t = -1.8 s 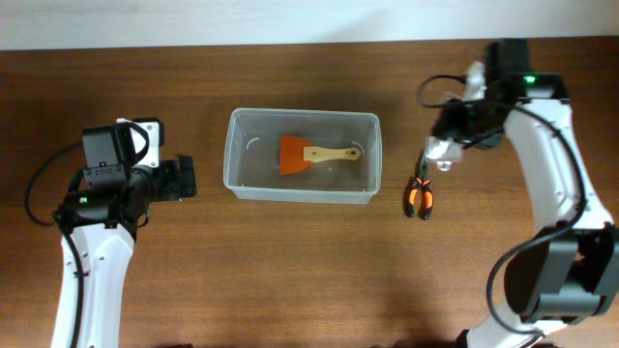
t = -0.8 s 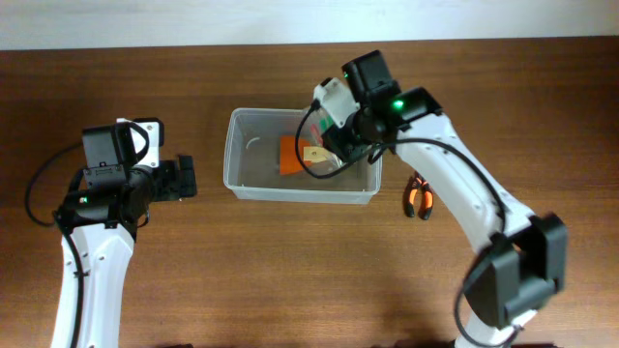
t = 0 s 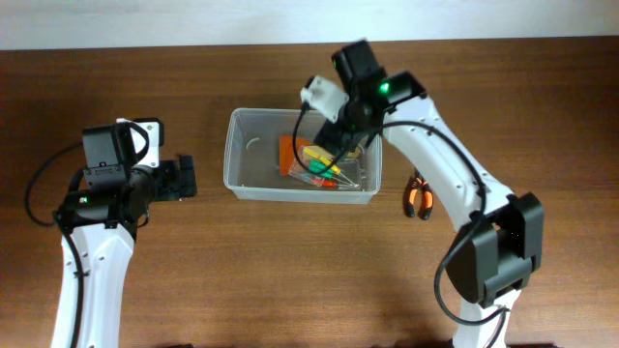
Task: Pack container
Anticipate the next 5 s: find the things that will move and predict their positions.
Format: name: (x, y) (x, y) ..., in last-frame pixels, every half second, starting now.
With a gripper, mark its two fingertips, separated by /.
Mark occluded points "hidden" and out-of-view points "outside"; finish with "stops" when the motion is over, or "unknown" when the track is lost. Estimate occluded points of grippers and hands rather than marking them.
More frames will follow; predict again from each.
robot's right gripper: (322, 148)/(342, 112) (414, 89)/(456, 76) (428, 162)/(458, 168) (415, 175)/(443, 181) (420, 173)/(448, 178) (421, 196)/(449, 200) (424, 193)/(443, 195) (429, 198)/(449, 199) (430, 195)/(449, 193) (420, 195)/(436, 192) (424, 195)/(433, 193)

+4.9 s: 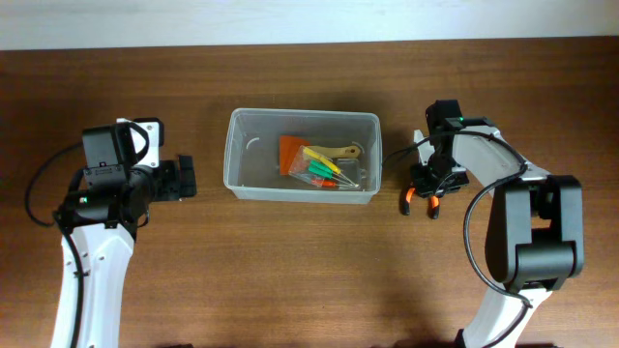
orange and black long-nose pliers: (422, 186) (431, 179) (415, 175) (360, 174) (305, 174) (280, 177) stops
robot's left gripper: (140, 172)/(190, 169) (140, 172)/(190, 169) (140, 172)/(190, 169) (140, 172)/(190, 169) (140, 172)/(190, 169) (140, 172)/(190, 169) (140, 172)/(190, 169) (145, 159)/(194, 157) (129, 203)/(173, 185) (135, 196)/(161, 177) (144, 200)/(167, 178)
robot's right gripper: (423, 195)/(435, 192) (429, 193)/(433, 193) (450, 151)/(451, 151) (366, 97)/(367, 96) (295, 146)/(296, 145) (294, 178)/(299, 142) (360, 88)/(400, 67) (475, 86)/(523, 94) (485, 91)/(532, 103) stops

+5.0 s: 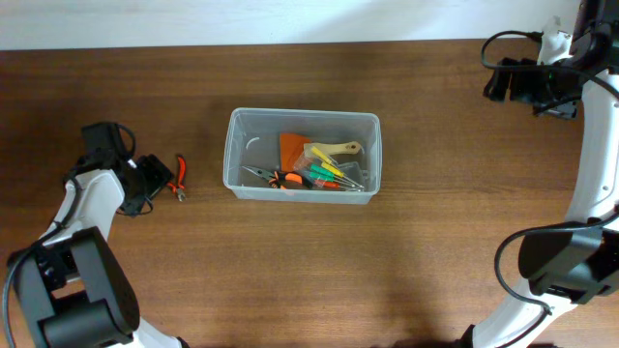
small red-handled cutters: (172, 179) (172, 179) (172, 179) (172, 179) (172, 179) (172, 179) (172, 179) (171, 179) (174, 125) (247, 106) (286, 134)
robot's left gripper: (144, 200)/(167, 178) (137, 181)/(172, 166) (139, 165)/(177, 156) (156, 167)/(194, 162) (166, 164)/(199, 162) (173, 176)/(198, 175) (176, 178)/(190, 177) (181, 177)/(183, 177) (163, 118)/(165, 118) (273, 97)/(274, 98) (297, 150)/(297, 151)

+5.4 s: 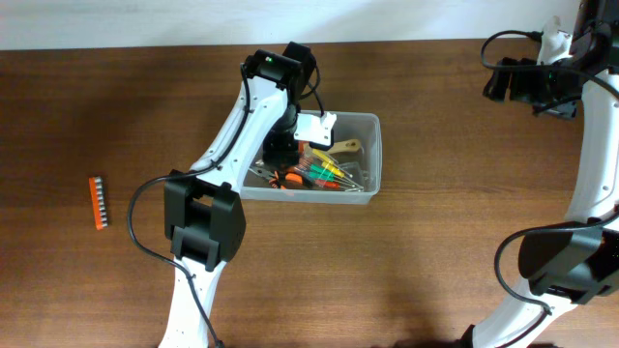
orange socket rail: (99, 202) hidden (99, 202) (99, 202) (99, 202) (101, 201) (93, 177) (176, 85) (247, 117) (284, 137) (274, 153)
robot's left gripper: (288, 135)/(286, 168) (229, 87)/(256, 134) (74, 159)/(125, 156) (89, 207)/(125, 191) (88, 210)/(122, 194) (101, 207)/(114, 201) (98, 187)/(105, 185) (164, 79)/(171, 82) (269, 125)/(270, 132) (276, 119)/(278, 146) (244, 76)/(269, 118)

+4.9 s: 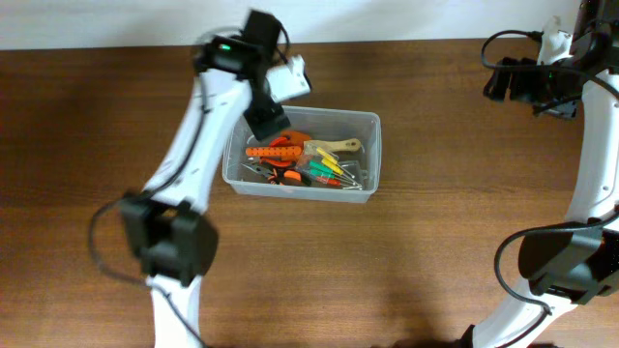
robot's left gripper: (254, 91)/(275, 131) (29, 54)/(107, 73) (5, 98)/(78, 94) (5, 99)/(78, 94) (5, 99)/(78, 94) (5, 99)/(78, 94) (5, 99)/(78, 94) (5, 99)/(78, 94) (43, 88)/(116, 92) (70, 145)/(150, 150) (145, 223)/(199, 220)
robot's right gripper: (485, 91)/(531, 102) (485, 91)/(531, 102) (483, 91)/(530, 102) (396, 98)/(451, 84) (460, 158)/(529, 141) (439, 237)/(491, 232) (431, 243)/(480, 238) stops

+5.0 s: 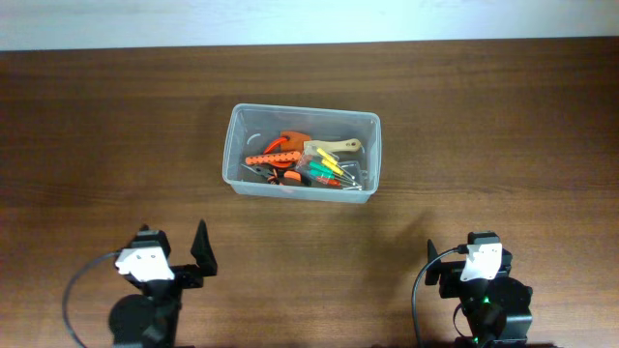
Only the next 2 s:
robot's left gripper: (145, 223)/(199, 220) (160, 235)/(205, 226) (154, 228)/(206, 227) stops

